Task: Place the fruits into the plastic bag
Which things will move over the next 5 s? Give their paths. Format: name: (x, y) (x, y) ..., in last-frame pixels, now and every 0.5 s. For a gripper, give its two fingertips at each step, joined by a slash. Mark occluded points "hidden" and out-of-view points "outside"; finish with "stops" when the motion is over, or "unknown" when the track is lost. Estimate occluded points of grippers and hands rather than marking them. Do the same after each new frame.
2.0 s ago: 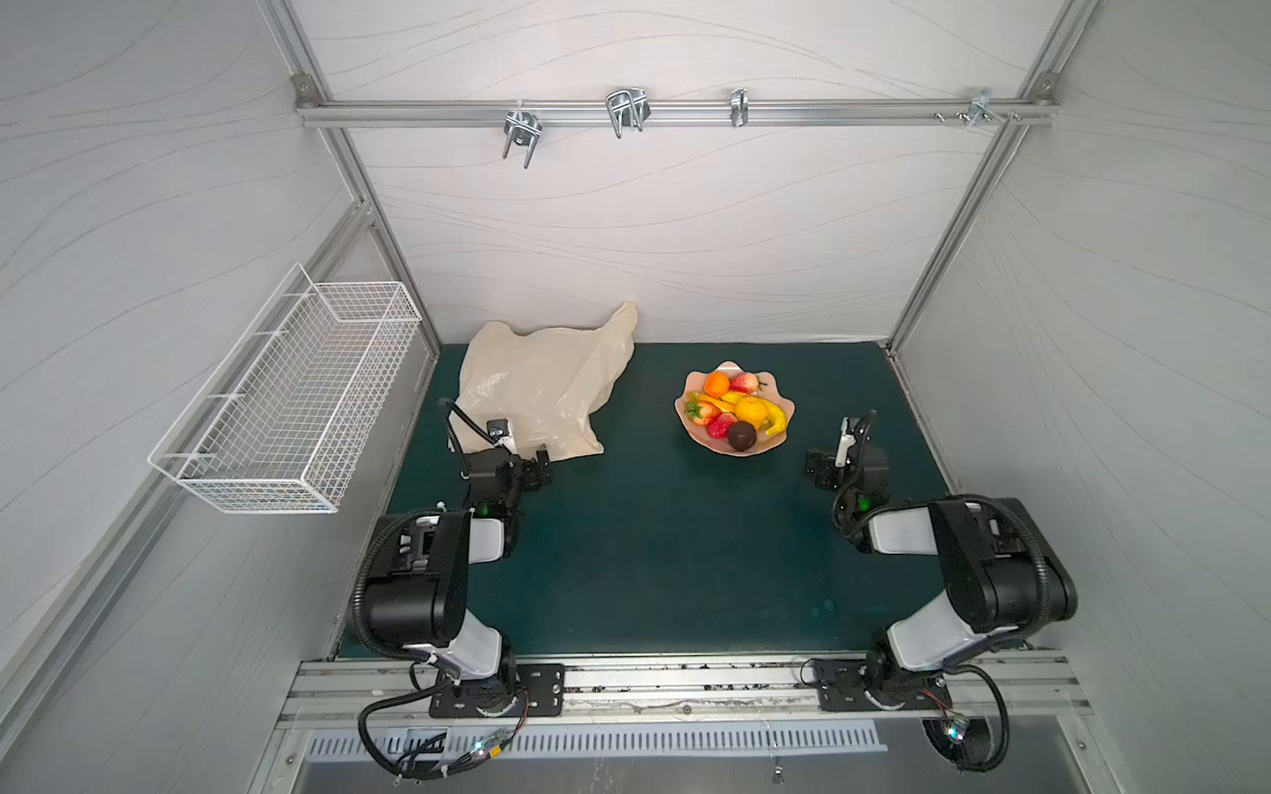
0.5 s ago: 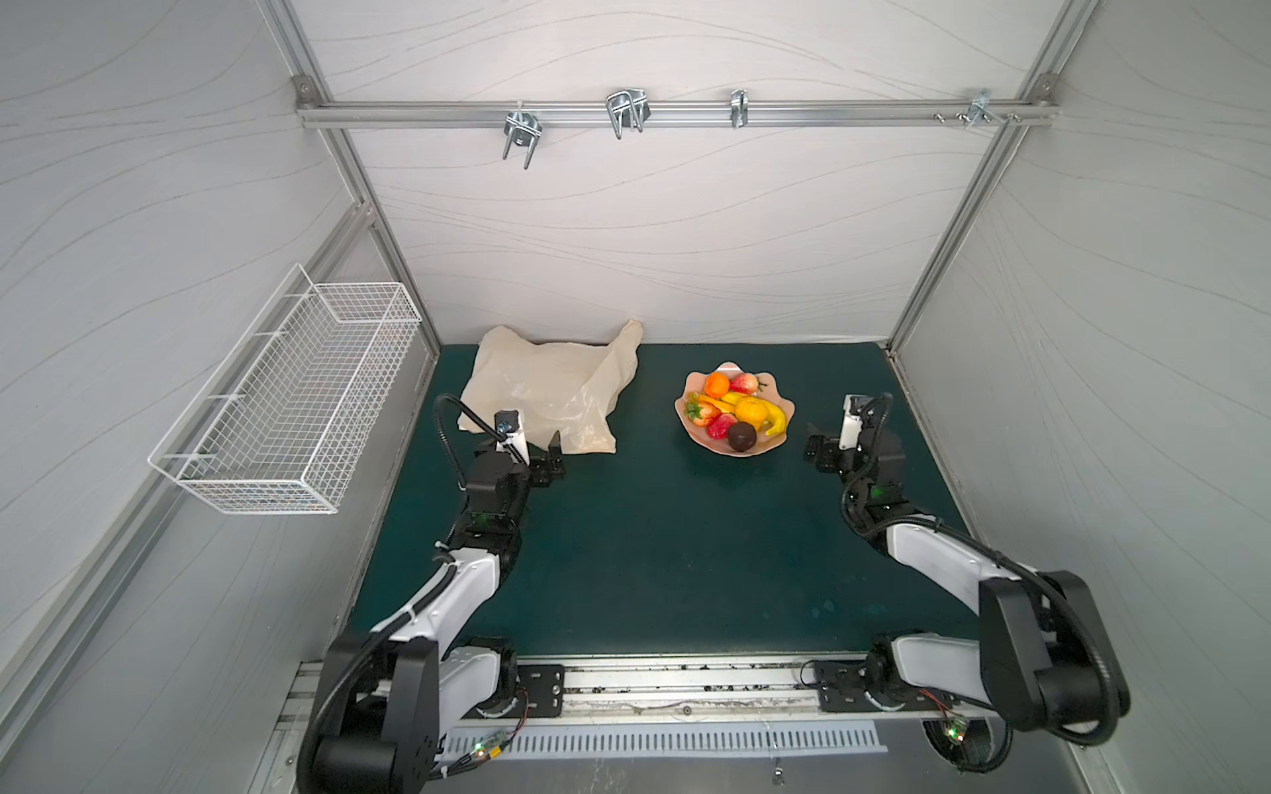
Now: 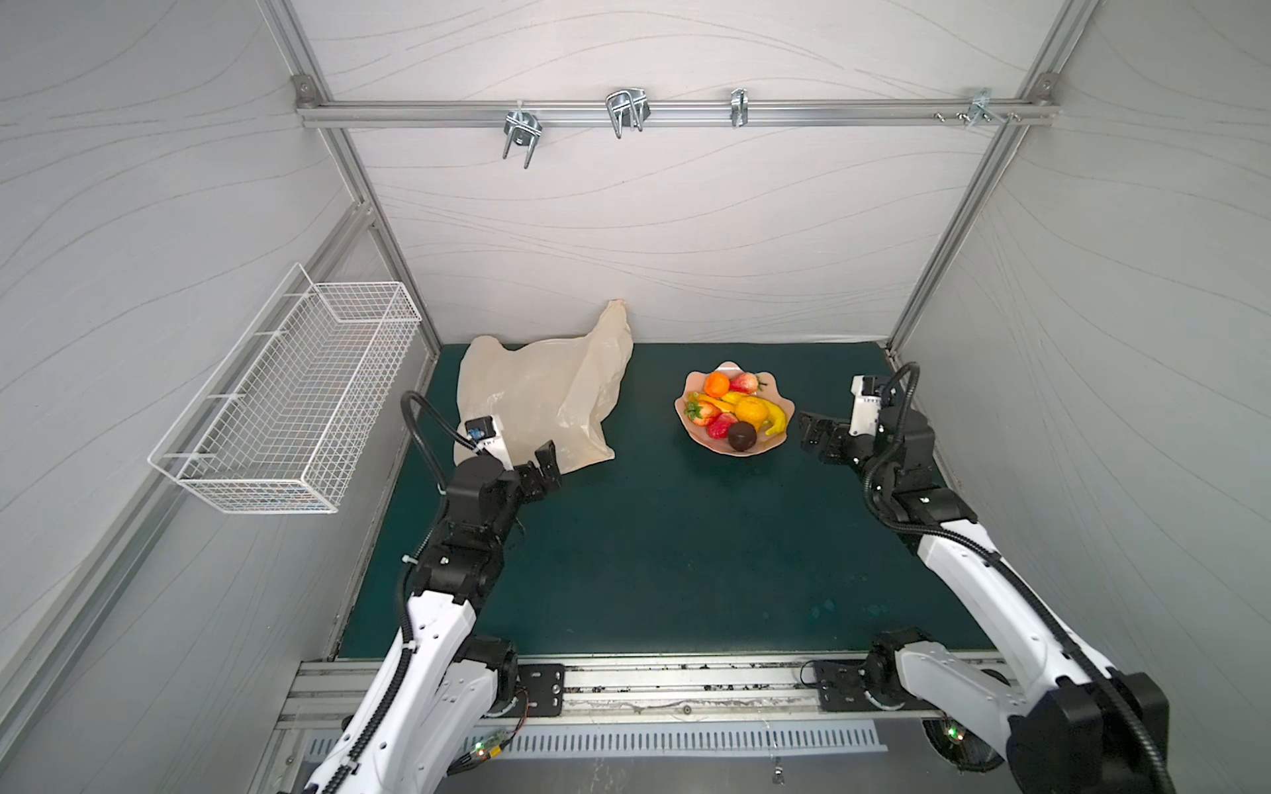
beige plastic bag: (544, 391) (544, 393) (544, 393) (544, 405) (562, 455) (578, 512) (578, 528) (578, 534) (578, 534) (574, 534) (560, 536)
robot's left gripper: (498, 455)/(550, 443) (514, 424)/(564, 402) (551, 379)/(599, 377) (575, 420)/(596, 426) (594, 470)/(607, 477) (596, 536)/(606, 553) (545, 557)/(555, 604) (541, 482)/(598, 508) (606, 447)/(659, 455) (604, 470)/(644, 486) (607, 481)/(615, 486)
robot's right gripper: (799, 415)/(845, 420) (769, 443)/(806, 451) (765, 453)/(801, 462) (763, 448)/(798, 458) (757, 442)/(793, 456) (769, 429)/(803, 448) (779, 425)/(810, 447) (758, 432)/(785, 449) (737, 452)/(766, 461) (745, 457)/(774, 464) (751, 460)/(780, 470)

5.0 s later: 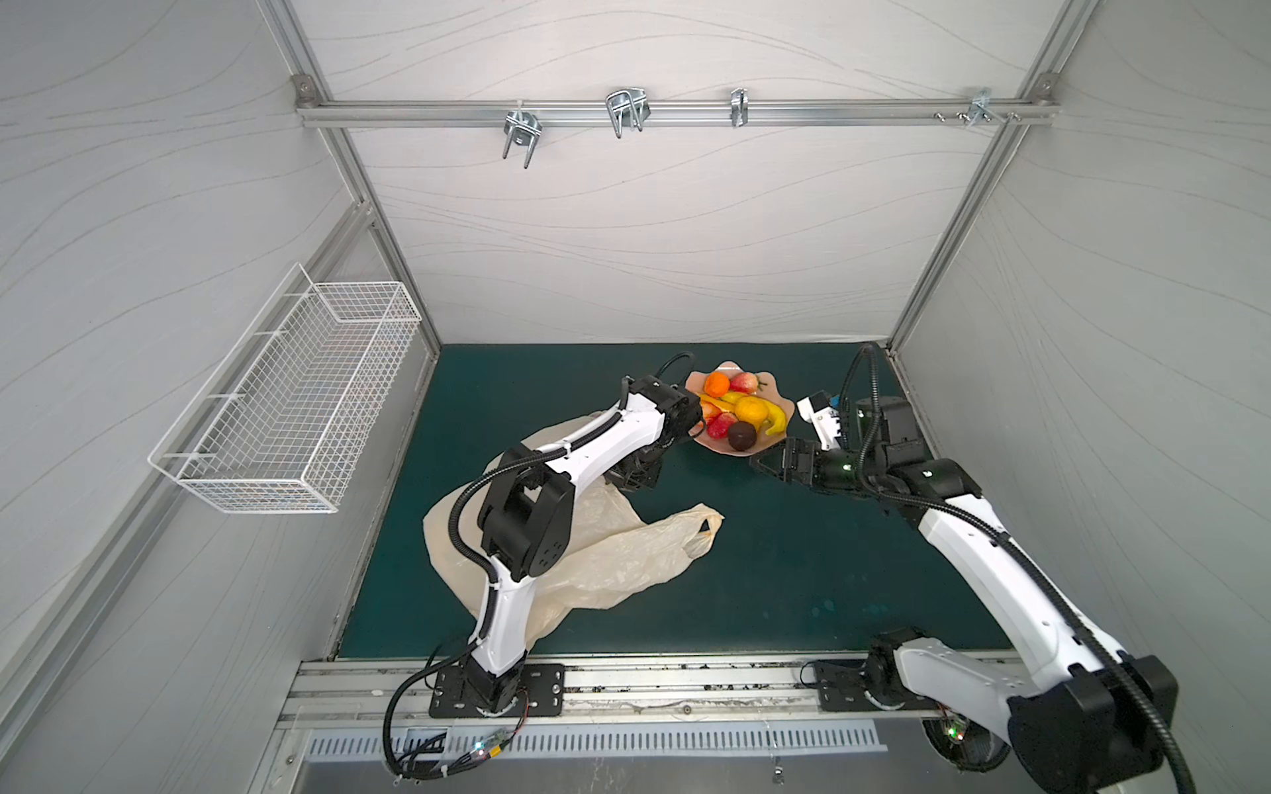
beige plastic bag: (560, 536) (564, 538) (584, 544) stops
robot's left gripper: (606, 481)/(615, 486) (599, 469)/(601, 469) (602, 464)/(603, 465) stops
robot's right gripper: (751, 460)/(780, 470) (748, 460)/(777, 473) (715, 470)/(742, 484) (678, 498)/(705, 511) (683, 487)/(713, 499) (743, 450)/(770, 474) (761, 444)/(783, 470) (767, 411)/(787, 435) (767, 405)/(784, 426) (741, 387)/(771, 401) (732, 399)/(769, 402)

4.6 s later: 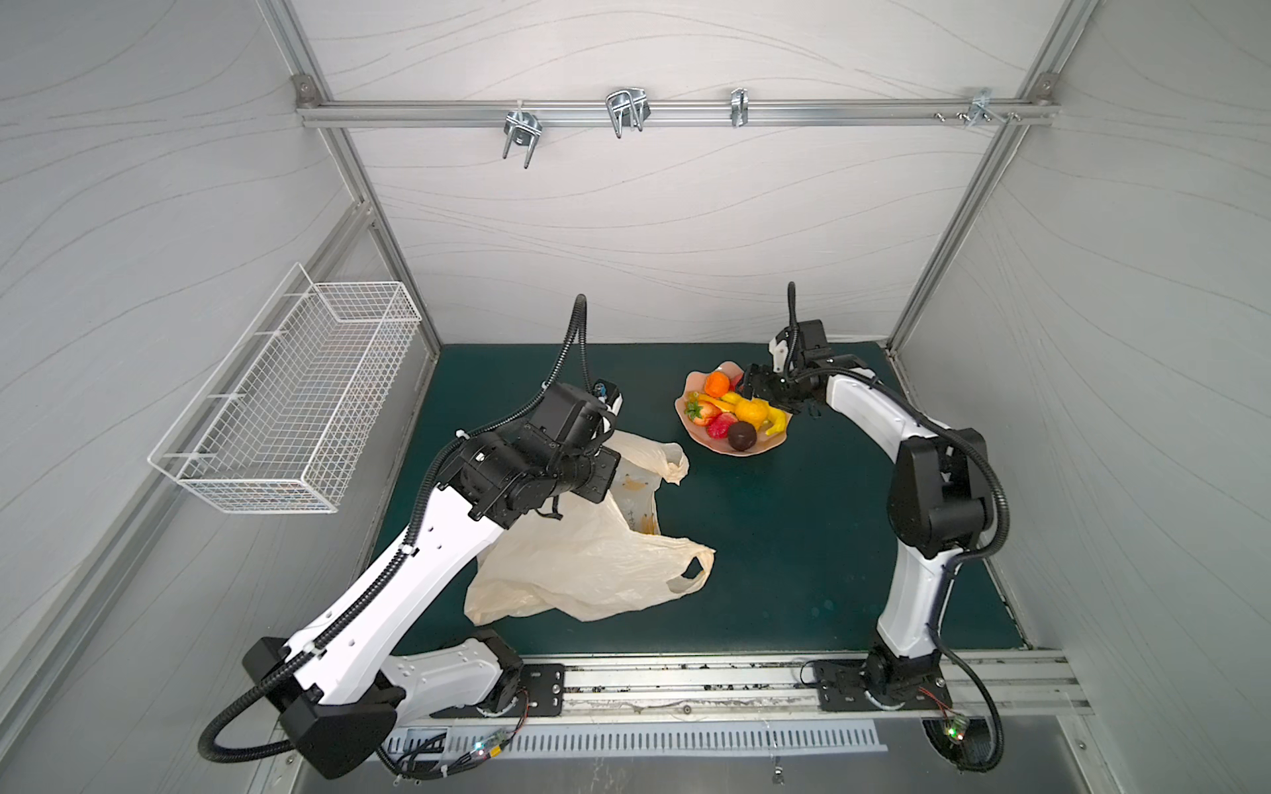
yellow pear: (753, 411) (753, 411) (753, 411) (753, 411) hidden hidden (751, 445) (737, 481) (724, 517) (682, 528) hidden
robot's right gripper: (737, 388)/(769, 400) (730, 401)/(768, 403) (728, 411)/(764, 409) (734, 412)/(761, 410) (736, 392)/(763, 392) (740, 393)/(768, 398) (749, 438)/(774, 451) (742, 493)/(764, 510) (723, 504)/(742, 524) (677, 515)/(695, 536) (635, 518)/(653, 542)

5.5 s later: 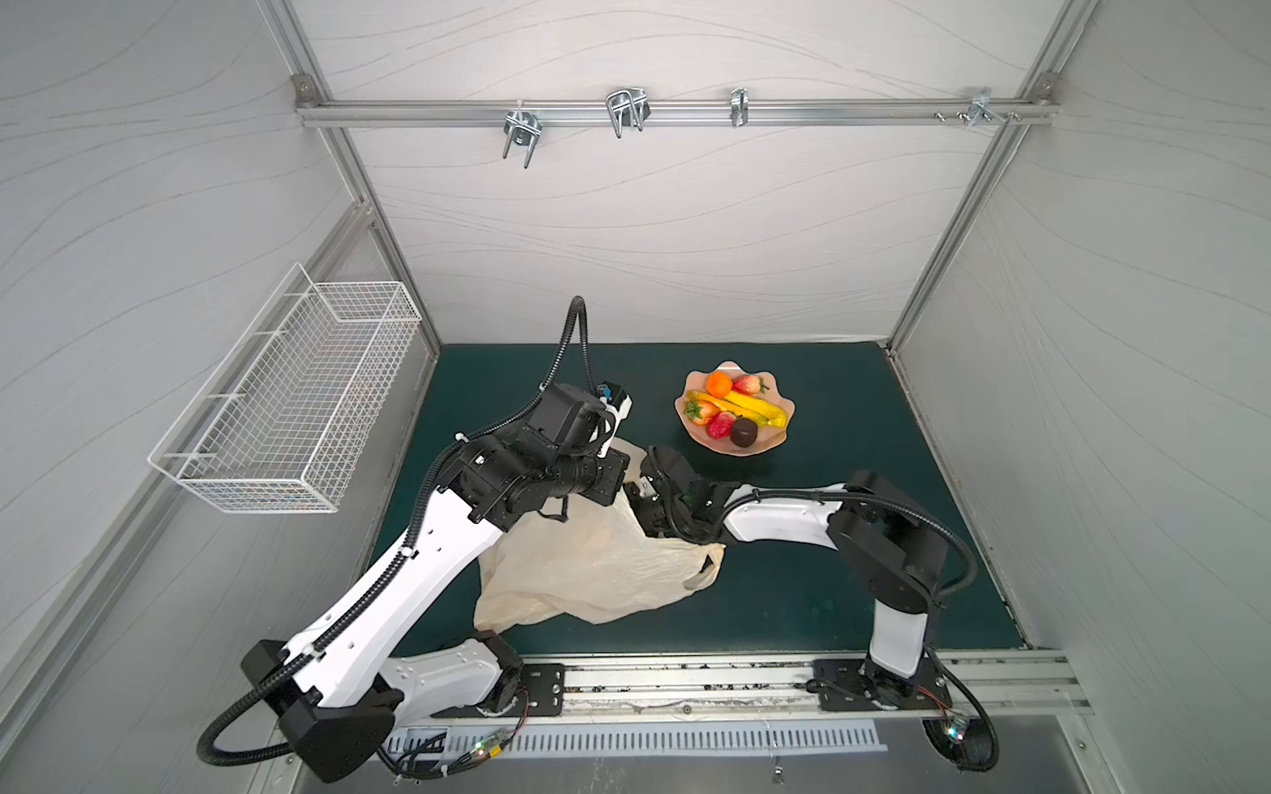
robot's left gripper: (616, 463)/(617, 464) (618, 464)/(619, 465) (611, 464)/(612, 464) (554, 467)/(600, 461) (554, 478)/(601, 471) (572, 475)/(601, 472) (588, 473)/(589, 473) (605, 456)/(607, 457) stops
robot's right gripper: (585, 518)/(602, 542) (560, 535)/(578, 558) (554, 527)/(583, 564) (569, 510)/(597, 546) (579, 506)/(608, 542) (580, 505)/(609, 540) (602, 480)/(627, 517) (666, 450)/(695, 481) (727, 425)/(767, 444) (724, 421)/(762, 431) (729, 424)/(760, 429)

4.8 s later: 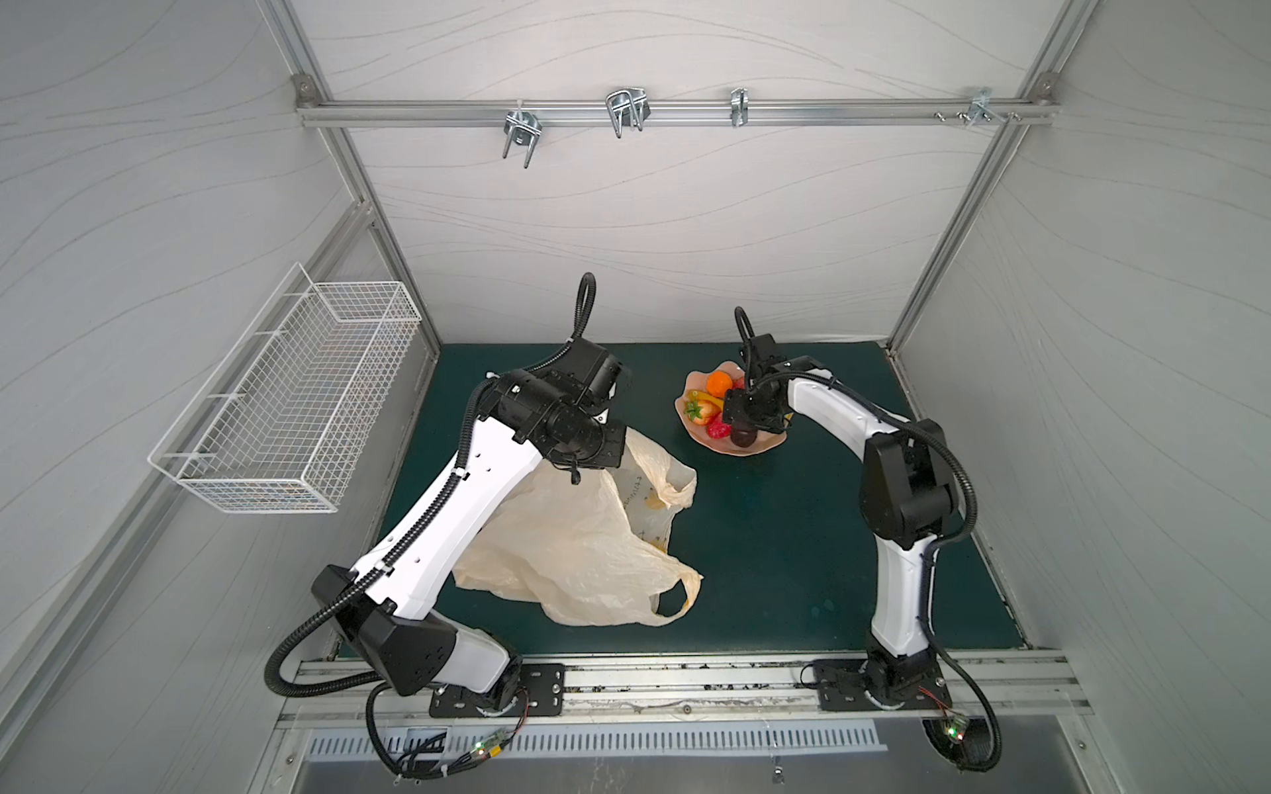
dark brown round fruit: (743, 433) (743, 433) (743, 431) (743, 451) (743, 470) (732, 499) (703, 517) (667, 519) (651, 532) stops
robot's right gripper: (725, 419)/(759, 426) (731, 430)/(757, 434) (732, 426)/(755, 429) (729, 408)/(752, 413) (736, 445)/(757, 456) (725, 501)/(744, 516) (695, 506)/(712, 520) (657, 511)/(674, 518) (641, 536)/(660, 534) (630, 555)/(648, 548) (614, 542)/(631, 539)

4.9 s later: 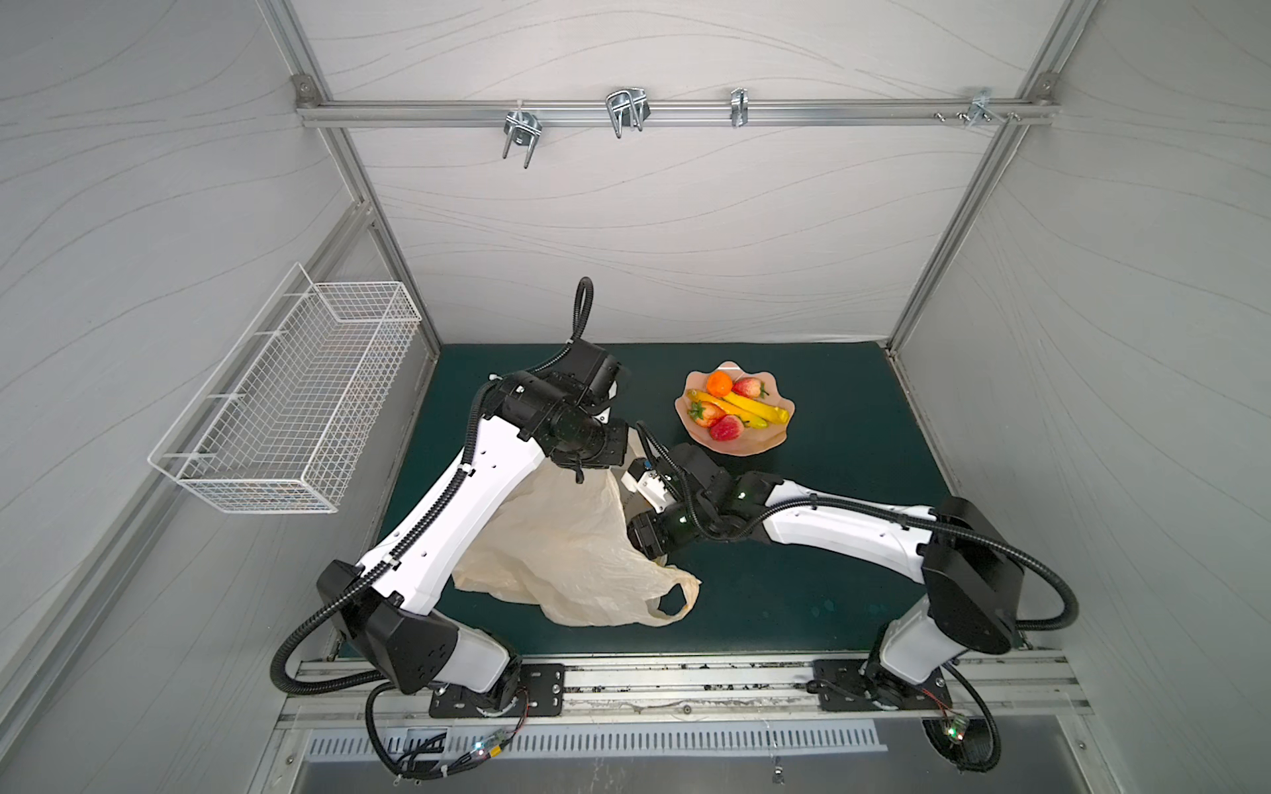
robot's right gripper: (617, 550)/(635, 544) (586, 524)/(602, 530) (559, 525)/(585, 538) (566, 514)/(596, 532) (586, 497)/(614, 517) (612, 485)/(641, 507) (650, 473)/(677, 496) (691, 463)/(719, 487) (710, 435)/(741, 450) (716, 426)/(749, 437) (716, 417)/(749, 429)

